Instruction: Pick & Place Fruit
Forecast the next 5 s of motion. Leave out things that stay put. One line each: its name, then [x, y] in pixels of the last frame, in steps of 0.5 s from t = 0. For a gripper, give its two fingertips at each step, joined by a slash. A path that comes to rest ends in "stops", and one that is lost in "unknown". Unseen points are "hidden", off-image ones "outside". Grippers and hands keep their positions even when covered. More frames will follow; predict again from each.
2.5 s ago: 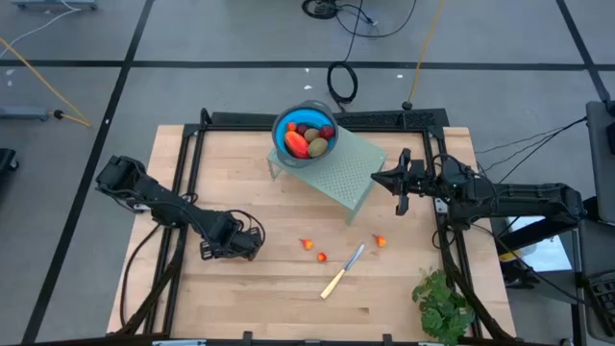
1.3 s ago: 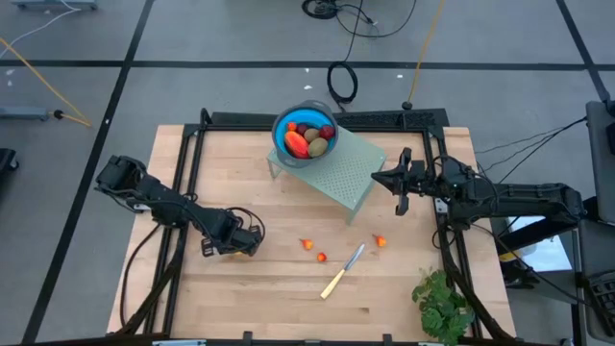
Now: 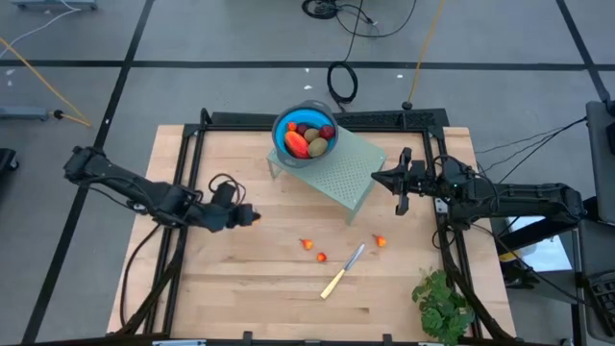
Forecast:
small orange-red fruit: [256, 220] [260, 211] [265, 202] [266, 184] [265, 160] [264, 136] [279, 129] [290, 125] [293, 127] [291, 130] [290, 132]
robot's left gripper: [257, 216]/[261, 216] [272, 202]/[273, 206] [273, 198]/[275, 204] [271, 189]/[273, 196] [267, 156]/[270, 161] [267, 133]/[268, 133] [281, 125]/[284, 126] [294, 119]/[299, 122] [289, 126]/[294, 129] stops

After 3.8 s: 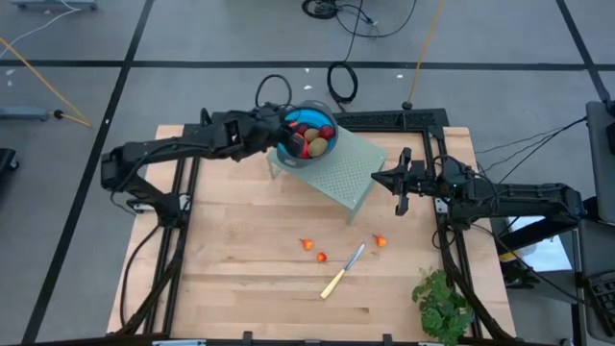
small orange-red fruit: [293, 126] [292, 129] [290, 131] [289, 134] [288, 136] [285, 141] stops
robot's left gripper: [293, 122]/[299, 125] [285, 129]/[290, 132] [286, 130]/[291, 133] [285, 128]/[293, 134] [285, 133]/[293, 140] [282, 147]/[289, 156] [284, 156]/[290, 166] [282, 157]/[288, 166] [277, 161]/[281, 171] [258, 168]/[262, 178] [247, 175]/[249, 184]
robot's right gripper: [371, 175]/[371, 175] [371, 175]/[371, 175] [371, 175]/[371, 175] [371, 175]/[371, 175] [371, 176]/[371, 176] [369, 189]/[369, 189] stops

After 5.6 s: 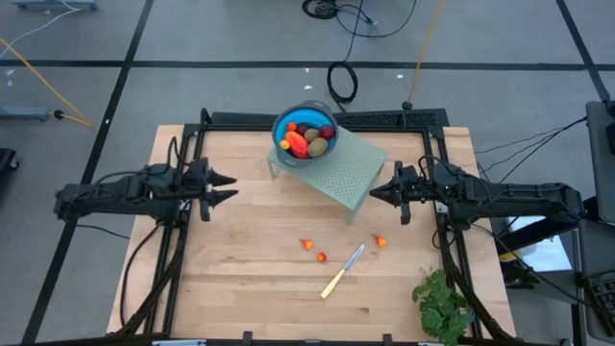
robot's right gripper: [369, 192]/[369, 192] [369, 192]/[369, 192] [374, 199]/[374, 199] [375, 218]/[375, 218] [380, 234]/[380, 234] [385, 231]/[385, 229] [384, 234]/[387, 227] [384, 233]/[387, 227] [383, 233]/[387, 227] [378, 234]/[382, 228] [375, 233]/[379, 227]

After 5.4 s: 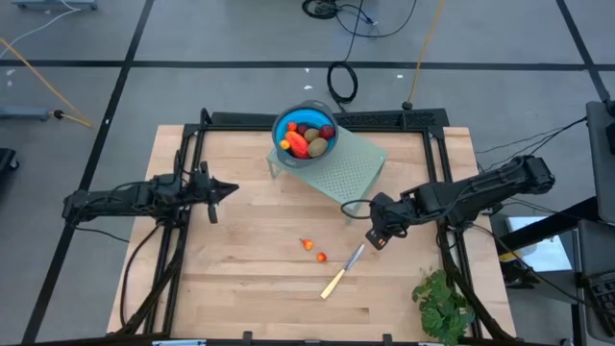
small orange-red fruit: [381, 241] [381, 241] hidden hidden hidden hidden hidden hidden hidden [366, 252] [358, 247]
robot's right gripper: [375, 233]/[381, 228] [376, 233]/[383, 227] [377, 240]/[387, 233] [377, 241]/[388, 236] [379, 242]/[389, 236] [378, 242]/[387, 238] [378, 242]/[387, 238] [380, 242]/[386, 240] [380, 254]/[385, 252] [361, 258]/[364, 256] [353, 253]/[351, 249]

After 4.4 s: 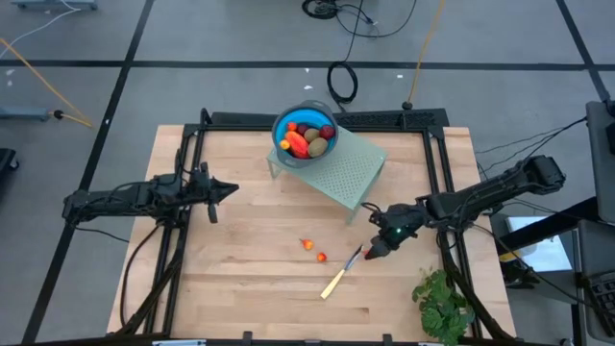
small orange-red fruit: [368, 253] [359, 248] [352, 240] [347, 219] [346, 209] [346, 206] [347, 180] [346, 172] [345, 173] [337, 179] [328, 187]
robot's left gripper: [239, 186]/[239, 188] [239, 187]/[239, 188] [239, 187]/[239, 187] [239, 187]/[239, 187] [239, 187]/[239, 187] [239, 187]/[239, 187] [239, 186]/[239, 186] [235, 175]/[235, 176] [236, 167]/[234, 174] [249, 164]/[248, 175] [277, 172]/[279, 189]
robot's right gripper: [365, 259]/[368, 257] [354, 254]/[353, 251] [350, 245]/[346, 239] [343, 223]/[341, 214] [343, 213]/[342, 204] [343, 210]/[341, 200] [343, 183]/[342, 177] [343, 174]/[342, 172] [341, 176]/[340, 173] [336, 182]/[335, 179] [325, 191]/[324, 185]

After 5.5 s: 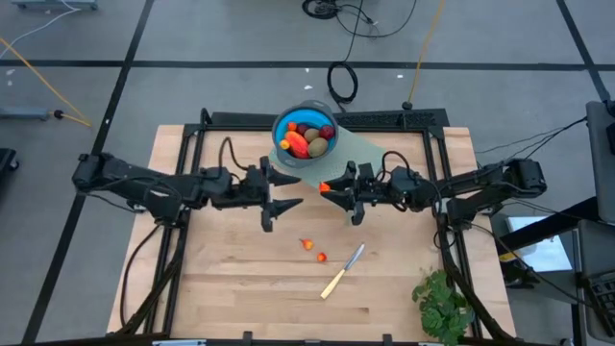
small orange-red fruit: [324, 187] [324, 194] [325, 200] [325, 204] [325, 205] [325, 207] [323, 212] [324, 212] [314, 203] [295, 183] [285, 168]
robot's left gripper: [301, 179]/[303, 198] [320, 186]/[322, 206] [327, 187]/[329, 206] [327, 195]/[328, 205] [328, 201]/[328, 204] [328, 205]/[327, 205] [327, 206]/[327, 206] [327, 206]/[327, 206] [319, 199]/[319, 199] [298, 175]/[298, 175] [287, 152]/[287, 152]
robot's right gripper: [321, 192]/[320, 185] [321, 201]/[320, 193] [322, 209]/[320, 201] [322, 209]/[320, 201] [322, 209]/[320, 201] [322, 209]/[320, 201] [322, 209]/[320, 200] [323, 215]/[320, 201] [322, 218]/[319, 204] [321, 221]/[320, 209] [322, 221]/[322, 216]

